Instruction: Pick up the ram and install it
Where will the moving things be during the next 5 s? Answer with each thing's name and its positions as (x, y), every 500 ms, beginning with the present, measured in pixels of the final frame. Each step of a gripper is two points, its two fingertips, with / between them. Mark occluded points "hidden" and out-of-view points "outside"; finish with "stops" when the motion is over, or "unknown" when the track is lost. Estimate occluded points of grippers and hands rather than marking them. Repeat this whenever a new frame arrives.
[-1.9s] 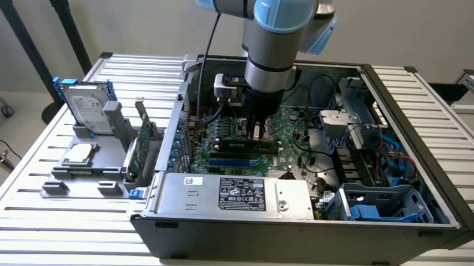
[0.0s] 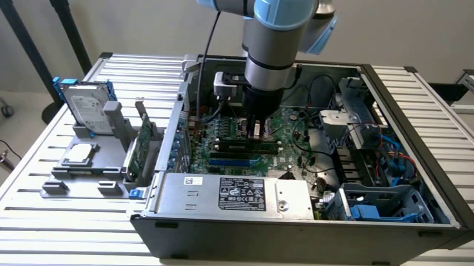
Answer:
gripper: (250, 143)/(250, 150) (250, 140)/(250, 147) stops

